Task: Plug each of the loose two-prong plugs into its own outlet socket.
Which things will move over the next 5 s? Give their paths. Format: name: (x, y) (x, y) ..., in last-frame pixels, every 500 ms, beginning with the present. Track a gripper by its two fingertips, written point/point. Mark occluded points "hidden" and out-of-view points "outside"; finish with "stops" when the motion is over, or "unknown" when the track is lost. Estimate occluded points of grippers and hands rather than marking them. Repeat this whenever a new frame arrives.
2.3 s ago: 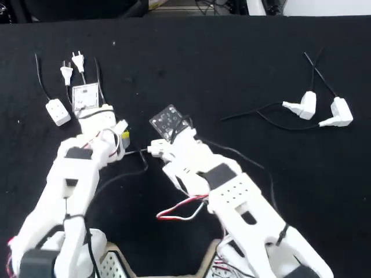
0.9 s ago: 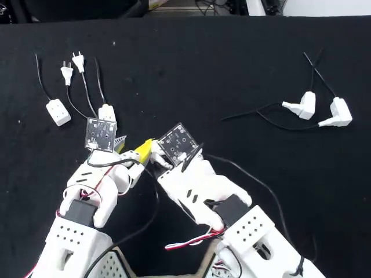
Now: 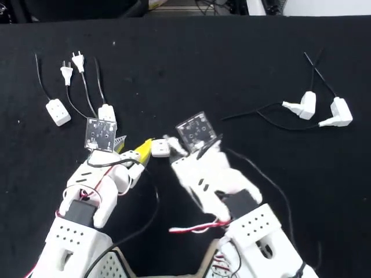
white two-prong plug with black cord: (176, 145) hidden hidden hidden hidden hidden hidden hidden hidden (155, 159) (157, 158)
right gripper: (170, 150)/(179, 144) (187, 155)/(195, 150) (203, 160)/(211, 156) (212, 163)/(220, 160) (209, 164)/(217, 160) (206, 164)/(214, 160) (190, 164)/(198, 159) (164, 164)/(172, 158) (149, 164)/(157, 157) (150, 163)/(158, 156) (150, 162)/(159, 154)

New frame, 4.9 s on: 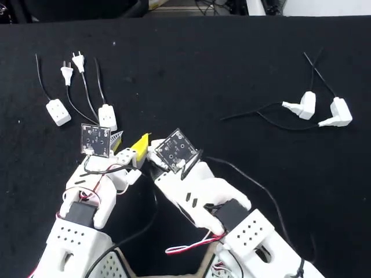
white outlet socket with black cord: (165, 148) (165, 148) (165, 148) (165, 148) (165, 148) (165, 148) (165, 148) (165, 148) (167, 149) (173, 152) (179, 155)
white two-prong plug with black cord: (157, 159) (156, 158) (156, 157) (158, 156) (163, 153) (169, 151) (172, 149) hidden hidden hidden hidden
left gripper: (123, 131)/(149, 133) (122, 130)/(149, 132) (122, 129)/(148, 131) (120, 130)/(146, 131) (116, 132)/(143, 133) (113, 135)/(140, 135) (112, 137)/(139, 136) (112, 139)/(136, 137) (117, 143)/(136, 140) (134, 147)/(149, 145) (151, 151)/(163, 150)
right gripper: (150, 162)/(159, 155) (149, 161)/(159, 154) (149, 160)/(158, 153) (151, 159)/(160, 151) (157, 156)/(166, 149) (162, 154)/(172, 147) (168, 154)/(177, 148) (172, 158)/(180, 153) (176, 159)/(185, 154) (186, 158)/(194, 154) (195, 158)/(204, 154)

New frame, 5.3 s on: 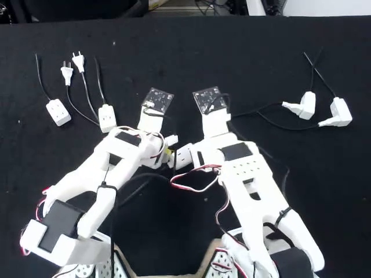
left gripper: (161, 153)/(171, 152) (129, 157)/(147, 156) (114, 174)/(126, 171) (119, 175)/(131, 174) (131, 185)/(142, 186) (133, 189)/(140, 192) (130, 181)/(136, 184) (126, 173)/(133, 175) (125, 170)/(132, 172) (131, 175)/(140, 178) (135, 178)/(145, 182)
right gripper: (201, 158)/(209, 155) (199, 152)/(208, 148) (196, 149)/(204, 145) (186, 156)/(194, 152) (185, 153)/(193, 148) (184, 153)/(192, 148) (184, 153)/(192, 148) (183, 153)/(191, 148) (184, 153)/(192, 148) (184, 155)/(193, 150) (184, 156)/(193, 152)

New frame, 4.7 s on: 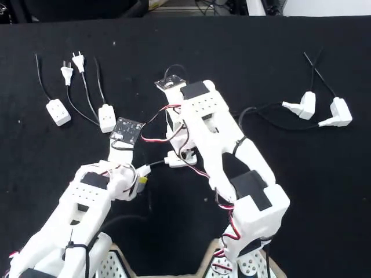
white outlet socket with black cord: (181, 158) (181, 158) (181, 158) (181, 158) (183, 159) (188, 161) (190, 163) stops
white two-prong plug with black cord: (188, 154) (188, 154) (190, 153) (190, 154) hidden hidden hidden (202, 157) (201, 153) (200, 155) (197, 156)
left gripper: (135, 178)/(145, 182) (135, 178)/(146, 181) (131, 174)/(144, 177) (128, 158)/(147, 160) (142, 149)/(161, 151) (163, 160)/(172, 163) (158, 167)/(165, 169) (141, 173)/(147, 176) stops
right gripper: (184, 156)/(193, 152) (184, 156)/(193, 152) (185, 156)/(194, 151) (189, 155)/(198, 150) (198, 151)/(206, 147) (204, 149)/(212, 146) (203, 151)/(211, 148) (197, 158)/(206, 154) (196, 157)/(206, 152) (195, 158)/(205, 153) (192, 160)/(201, 155)

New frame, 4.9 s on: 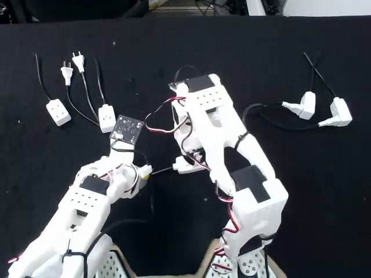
white two-prong plug with black cord: (197, 157) (196, 153) (195, 152) (196, 155) (197, 156) (199, 153) (207, 154) (211, 158) (211, 157) (211, 152) (212, 148)
right gripper: (192, 161)/(202, 156) (191, 156)/(200, 151) (190, 156)/(200, 151) (191, 159)/(200, 153) (191, 161)/(201, 155) (194, 157)/(204, 152) (202, 156)/(212, 152) (206, 159)/(216, 156) (206, 158)/(216, 155) (206, 155)/(216, 151) (207, 151)/(217, 147)

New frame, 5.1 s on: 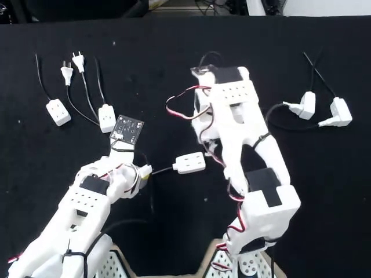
white two-prong plug with black cord: (212, 147) (200, 156) (200, 156) (194, 159) (192, 157) (190, 154) (187, 156) (187, 156) (189, 157) (193, 158) (193, 157)
right gripper: (207, 151)/(217, 146) (195, 159)/(205, 155) (195, 159)/(205, 155) (188, 163)/(198, 158) (187, 161)/(197, 155) (186, 159)/(195, 153) (182, 160)/(192, 154) (182, 161)/(191, 155) (184, 161)/(194, 155) (188, 163)/(198, 157) (188, 161)/(197, 155)

